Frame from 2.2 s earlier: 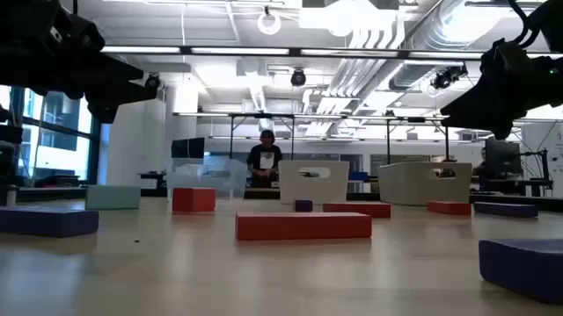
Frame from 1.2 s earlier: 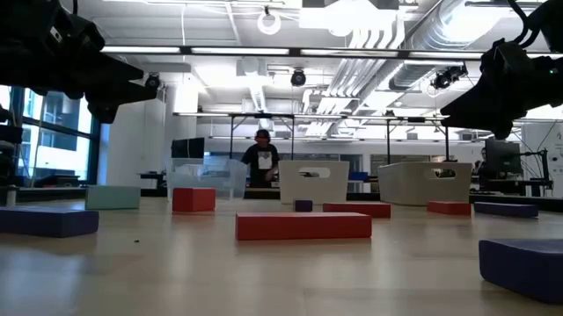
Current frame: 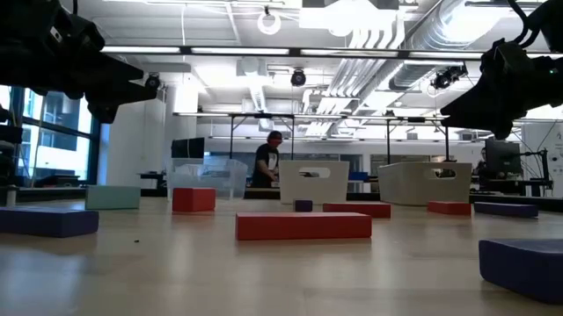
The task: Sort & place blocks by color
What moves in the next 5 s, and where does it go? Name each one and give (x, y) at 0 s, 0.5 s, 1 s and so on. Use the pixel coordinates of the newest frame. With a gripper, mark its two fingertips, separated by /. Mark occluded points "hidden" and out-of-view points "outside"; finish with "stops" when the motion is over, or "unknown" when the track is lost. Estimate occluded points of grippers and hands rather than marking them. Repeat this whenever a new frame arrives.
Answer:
robot's left gripper: (148, 88)/(142, 77) (148, 88)/(142, 77) (149, 87)/(144, 76) (151, 88)/(148, 77) (154, 58)/(151, 46) (157, 46)/(158, 37) (149, 70)/(155, 58) (127, 122)/(136, 114) (108, 165)/(118, 163) (104, 186)/(113, 188) (103, 200)/(110, 203)

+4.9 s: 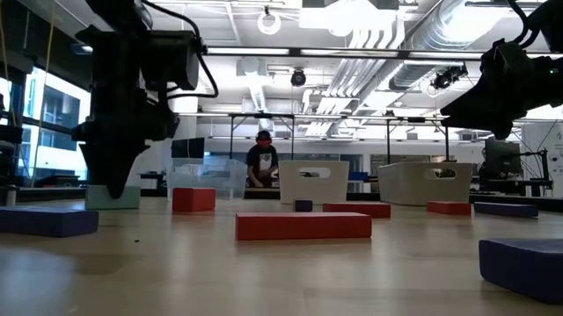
green block: (113, 197) (111, 197) (131, 181) (203, 126) (208, 123) (213, 120) (212, 143) (208, 168) (208, 183) (208, 187) (208, 188)
robot's left gripper: (104, 197)/(112, 200) (112, 202)/(114, 203) (135, 188)/(135, 188) (224, 105)/(224, 105) (233, 94)/(233, 94) (223, 106)/(223, 106) (219, 146)/(219, 146) (214, 172)/(214, 172) (213, 187)/(213, 187) (211, 187)/(216, 186) (214, 164)/(220, 163)

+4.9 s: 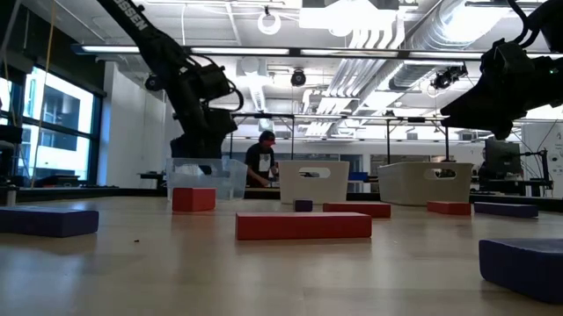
robot's left gripper: (213, 171)/(219, 171) (222, 121)/(228, 116) (240, 68)/(245, 58) (256, 42)/(261, 29) (261, 28)/(265, 12) (259, 37)/(263, 23) (253, 49)/(257, 38) (244, 63)/(246, 53) (242, 64)/(245, 54) (241, 65)/(244, 56) (239, 68)/(241, 58)
robot's right gripper: (441, 116)/(442, 125) (442, 116)/(442, 125) (442, 116)/(442, 125) (437, 100)/(437, 110) (435, 53)/(432, 69) (432, 31)/(435, 51) (419, 88)/(437, 105) (425, 134)/(452, 146) (441, 181)/(471, 184) (442, 210)/(472, 210) (441, 216)/(462, 215)

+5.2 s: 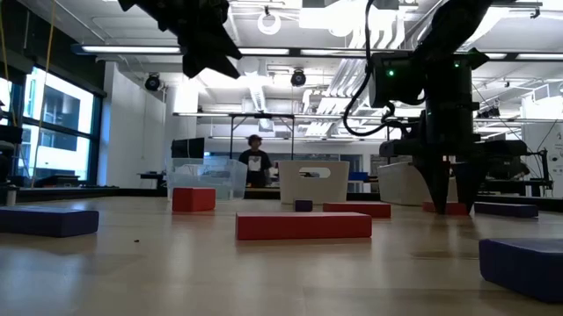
flat red block: (445, 208) (415, 169) (385, 130) (378, 110) (401, 117) hidden hidden hidden hidden hidden hidden
robot's right gripper: (444, 216)/(460, 215) (394, 177)/(407, 179) (359, 120)/(368, 121) (389, 117)/(397, 115) (405, 126)/(413, 124) (412, 161)/(420, 160) (417, 180)/(427, 180) (418, 187)/(428, 188) (419, 187)/(431, 188) (418, 187)/(432, 188) (409, 161)/(424, 165)

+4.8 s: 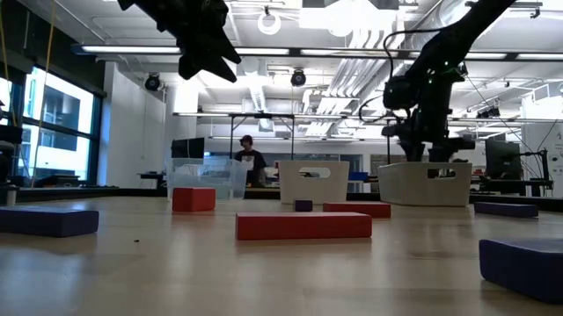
long dark blue block: (44, 221) (44, 221) (44, 221) (44, 221) (44, 221) (44, 221) (44, 221) (42, 222) (89, 203) (135, 183) (184, 156)
robot's left gripper: (236, 73)/(239, 64) (220, 83)/(223, 70) (183, 79)/(177, 63) (140, 62)/(120, 40) (77, 108)/(42, 88) (25, 177)/outside (27, 217)/outside (43, 230)/(11, 234) (36, 232)/(34, 232) (60, 216)/(60, 216) (155, 166)/(155, 166)
robot's right gripper: (414, 178)/(429, 181) (398, 130)/(412, 137) (382, 99)/(395, 110) (379, 95)/(392, 107) (377, 92)/(389, 104) (375, 91)/(387, 103) (375, 91)/(387, 103) (375, 91)/(387, 103) (375, 91)/(387, 103) (373, 87)/(385, 100) (360, 61)/(368, 78)

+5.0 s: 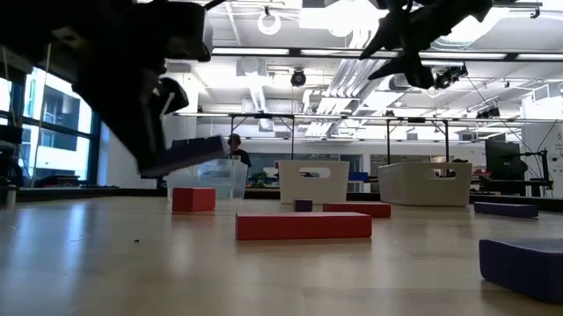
long dark blue block: (184, 156) (260, 92) (284, 75) (291, 72) (293, 71) (293, 72) (293, 76) (297, 86) (303, 101) (318, 116) (324, 109)
robot's left gripper: (155, 166)/(155, 166) (239, 103)/(239, 103) (265, 89)/(265, 89) (277, 83)/(277, 83) (277, 84)/(277, 84) (277, 84)/(277, 84) (277, 86)/(277, 86) (277, 87)/(277, 87) (277, 96)/(277, 95) (269, 107)/(273, 106) (265, 111)/(271, 109)
robot's right gripper: (360, 61)/(368, 78) (358, 58)/(367, 75) (357, 45)/(368, 65) (334, 25)/(344, 48) (314, 52)/(326, 74) (300, 57)/(311, 79) (301, 71)/(306, 81) (301, 73)/(304, 79) (310, 97)/(313, 101) (324, 115)/(327, 118) (327, 105)/(329, 107)

